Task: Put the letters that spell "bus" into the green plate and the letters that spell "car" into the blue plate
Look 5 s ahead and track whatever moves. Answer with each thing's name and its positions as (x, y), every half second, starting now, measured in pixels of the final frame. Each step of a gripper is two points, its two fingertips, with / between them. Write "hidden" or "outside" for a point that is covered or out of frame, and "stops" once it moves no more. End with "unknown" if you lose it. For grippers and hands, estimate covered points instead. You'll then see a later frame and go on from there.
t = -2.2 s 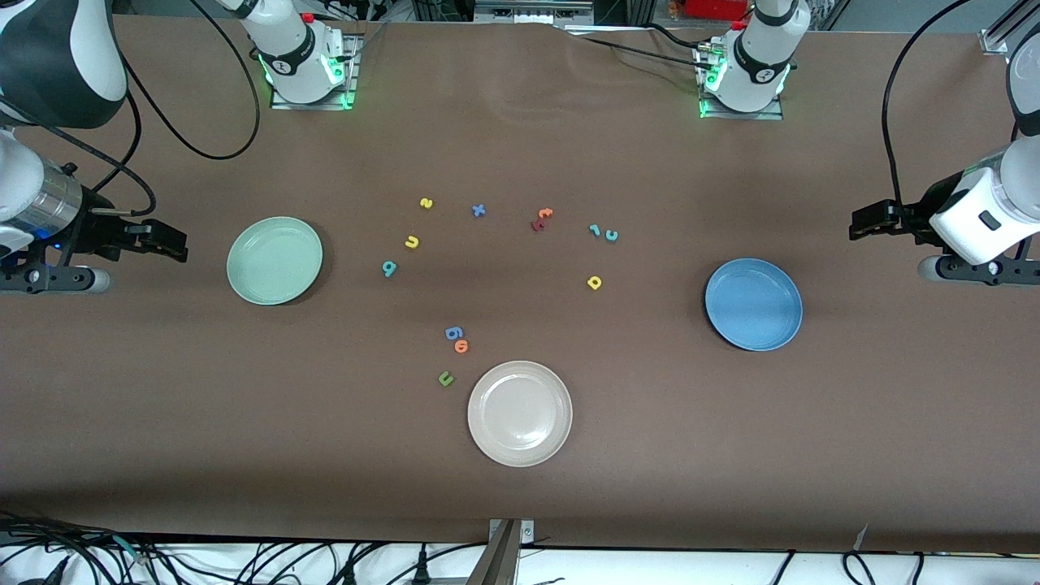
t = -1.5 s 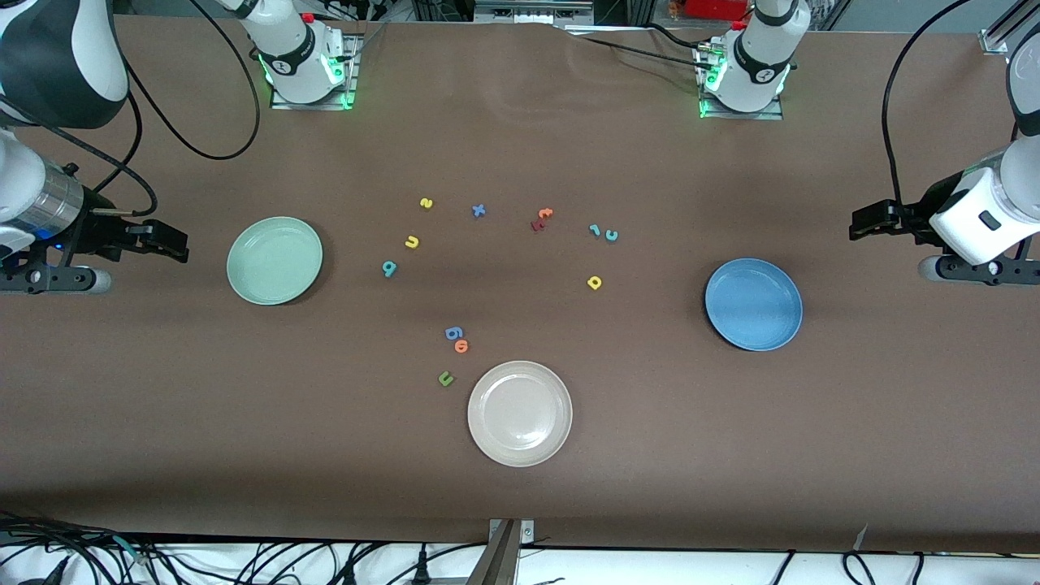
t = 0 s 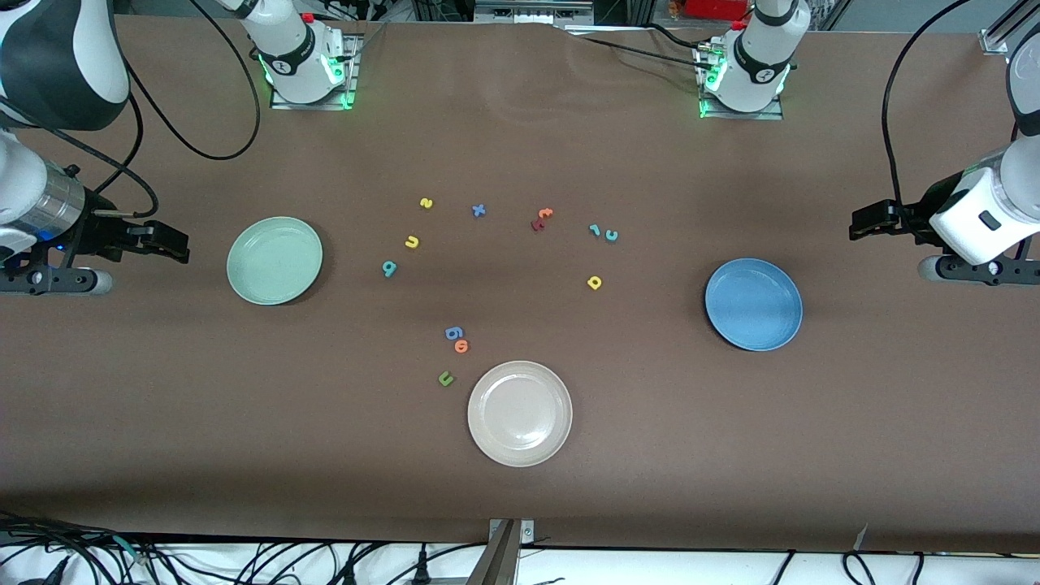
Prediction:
robot's left gripper: (852, 233)/(912, 237) (852, 233)/(912, 237) (852, 233)/(912, 237) (852, 233)/(912, 237) (852, 233)/(912, 237) (852, 233)/(912, 237) (852, 233)/(912, 237) (852, 233)/(912, 237) (818, 236)/(876, 243) (778, 233)/(835, 245) (703, 238)/(752, 254)
robot's right gripper: (125, 257)/(185, 258) (125, 257)/(185, 258) (125, 257)/(185, 258) (125, 256)/(186, 257) (127, 250)/(188, 252) (127, 250)/(188, 252) (133, 249)/(193, 251) (204, 236)/(260, 244) (318, 243)/(367, 254) (378, 230)/(421, 240) (400, 217)/(437, 226)

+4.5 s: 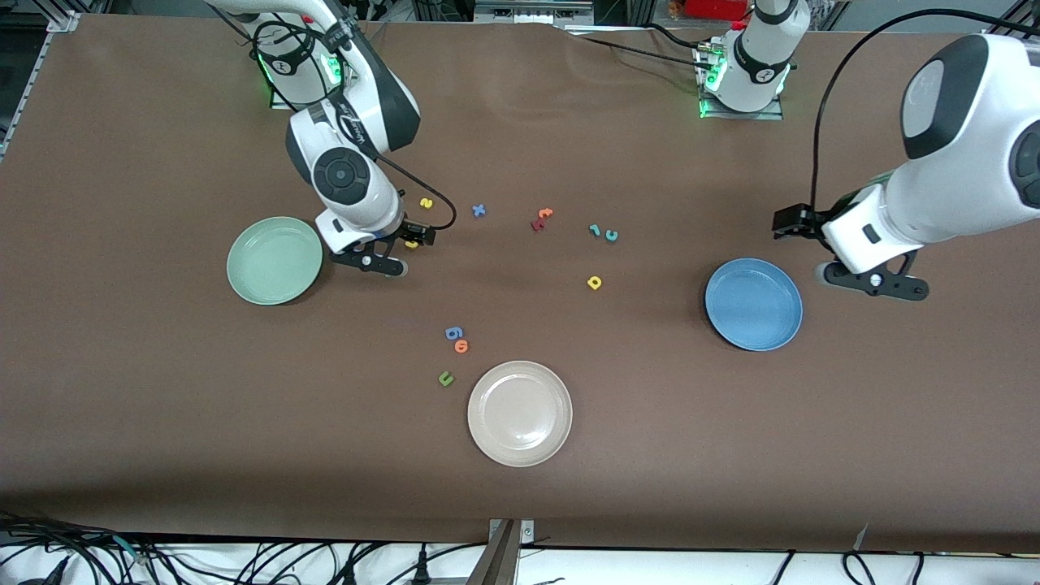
robot's left gripper: (778, 233)/(835, 245) (703, 237)/(752, 254) (623, 265)/(667, 277) (592, 275)/(629, 283) (572, 268)/(607, 274) (564, 264)/(597, 269) (570, 270)/(603, 275) (576, 277)/(609, 282) stops
robot's right gripper: (378, 230)/(421, 240) (400, 217)/(437, 226) (405, 207)/(440, 217) (412, 204)/(441, 212) (413, 202)/(435, 209) (413, 203)/(435, 209) (414, 204)/(435, 210) (420, 204)/(434, 208) (422, 204)/(433, 207) (395, 203)/(406, 207) (307, 227)/(320, 230)

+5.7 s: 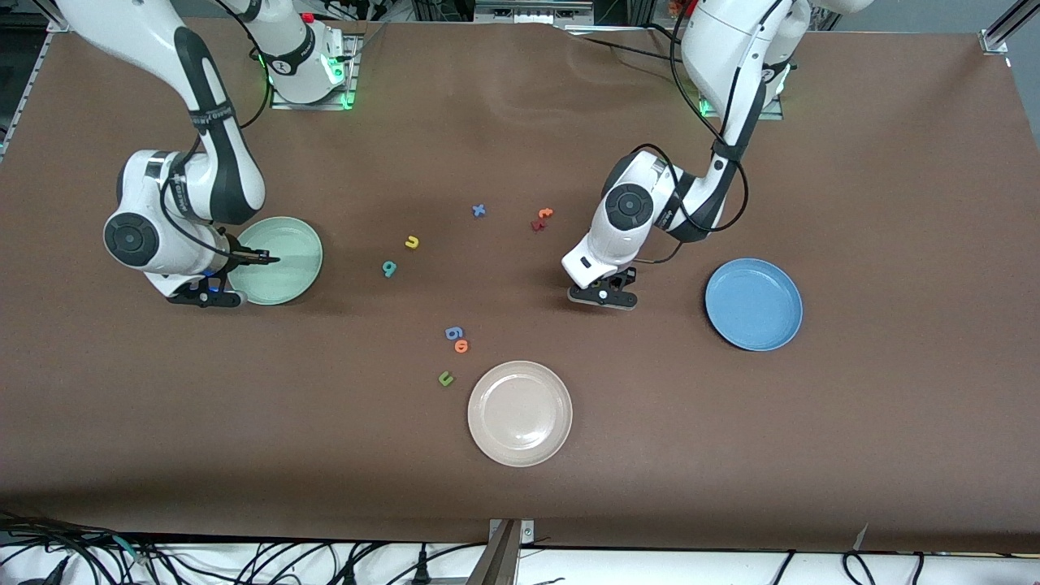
robot's left gripper: (584, 283)/(601, 285) (586, 283)/(599, 285) (588, 280)/(602, 282) (644, 291)/(659, 295) (712, 295)/(726, 301) (736, 289)/(750, 295) (736, 294)/(750, 299) (734, 297)/(760, 307) (686, 282)/(723, 291) (615, 245)/(649, 248) (608, 234)/(639, 235)
robot's right gripper: (247, 258)/(260, 259) (243, 262)/(257, 262) (236, 264)/(272, 267) (300, 266)/(341, 276) (348, 260)/(386, 277) (373, 262)/(407, 281) (373, 258)/(404, 274) (380, 261)/(396, 269) (384, 263)/(394, 269) (381, 264)/(391, 269) (313, 255)/(325, 260)

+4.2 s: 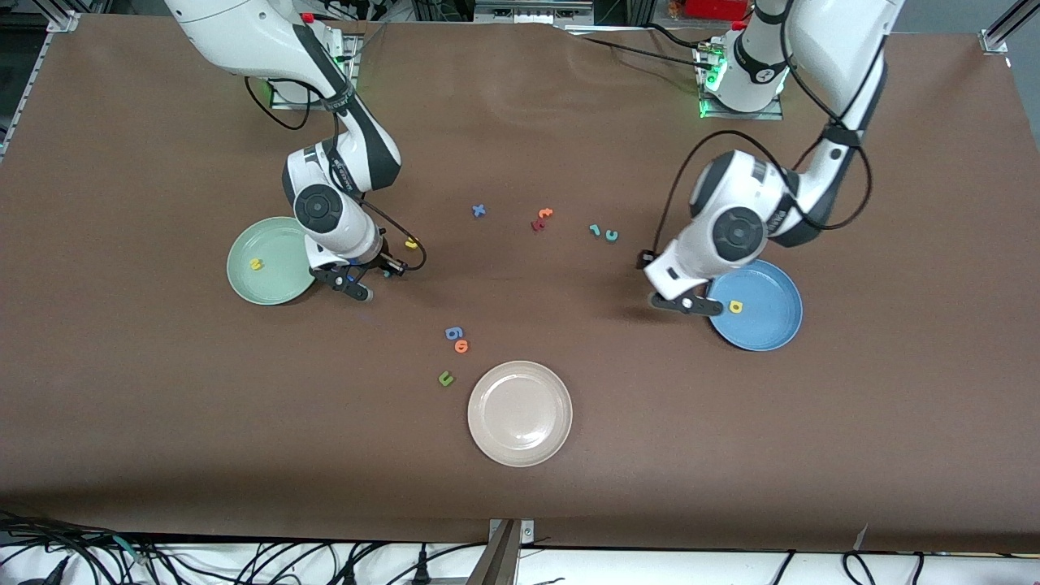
robot's left gripper: (647, 267)/(683, 272) (614, 243)/(647, 246) (601, 226)/(631, 227) (599, 220)/(627, 222) (604, 221)/(630, 224) (603, 223)/(628, 226) (602, 223)/(626, 225) (599, 221)/(620, 223) stops
robot's right gripper: (384, 263)/(394, 269) (363, 260)/(373, 266) (282, 253)/(294, 257) (261, 248)/(273, 251) (259, 248)/(280, 253) (276, 243)/(317, 254) (351, 228)/(389, 246) (385, 235)/(421, 249) (393, 234)/(424, 246) (398, 233)/(427, 244) (405, 237)/(422, 243)

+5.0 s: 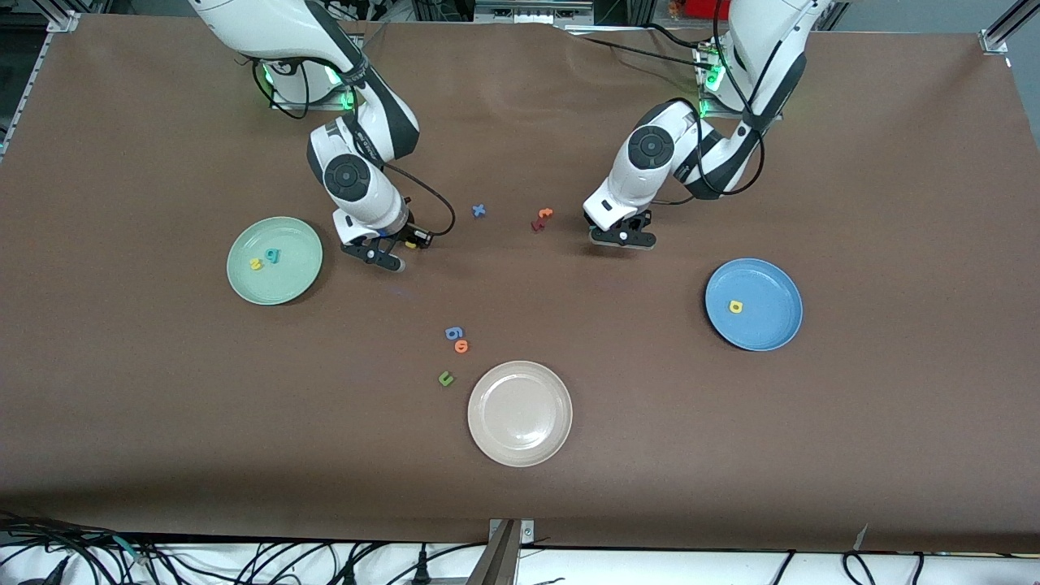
yellow letter u: (411, 242) hidden hidden hidden hidden hidden hidden (302, 260) stops
robot's left gripper: (601, 228)/(617, 230) (602, 229)/(615, 231) (601, 237)/(618, 238) (600, 239)/(617, 241) (601, 239)/(617, 241) (602, 239)/(617, 241) (604, 239)/(617, 240) (605, 239)/(617, 240) (626, 254)/(638, 256) (707, 288)/(720, 292) (734, 290)/(752, 297)
robot's right gripper: (405, 237)/(422, 243) (409, 238)/(419, 242) (385, 236)/(395, 240) (314, 239)/(326, 243) (285, 253)/(297, 255) (282, 255)/(303, 259) (229, 253)/(277, 262) (164, 250)/(219, 262) (135, 240)/(193, 252) stops

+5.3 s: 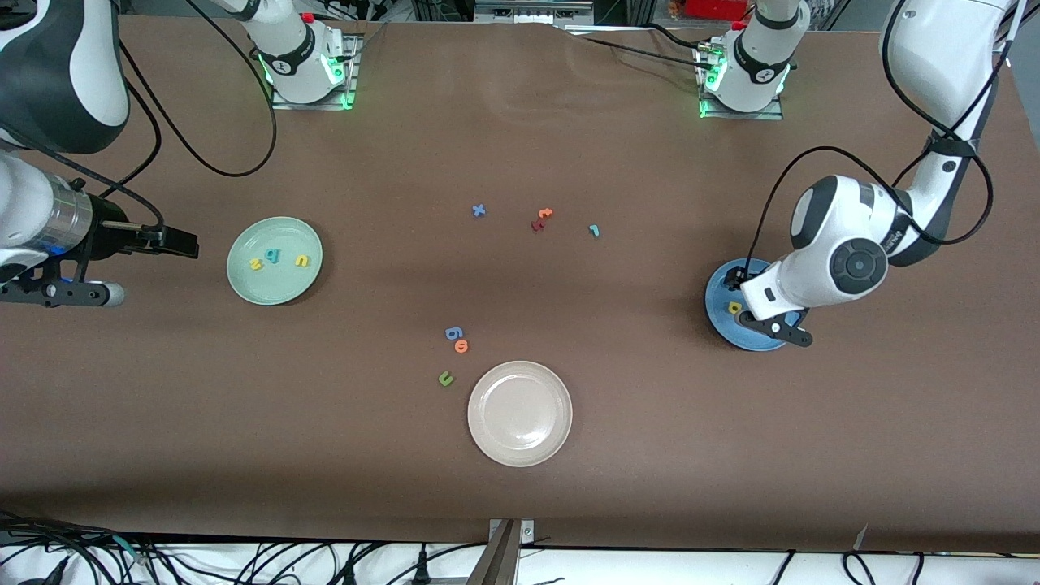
robot's left gripper: (733, 286)/(768, 299) (652, 268)/(692, 273) (595, 237)/(631, 236) (581, 224)/(612, 223) (576, 223)/(605, 221) (581, 227)/(607, 226) (582, 226)/(608, 225) (587, 230)/(611, 229) (587, 230)/(606, 229) stops

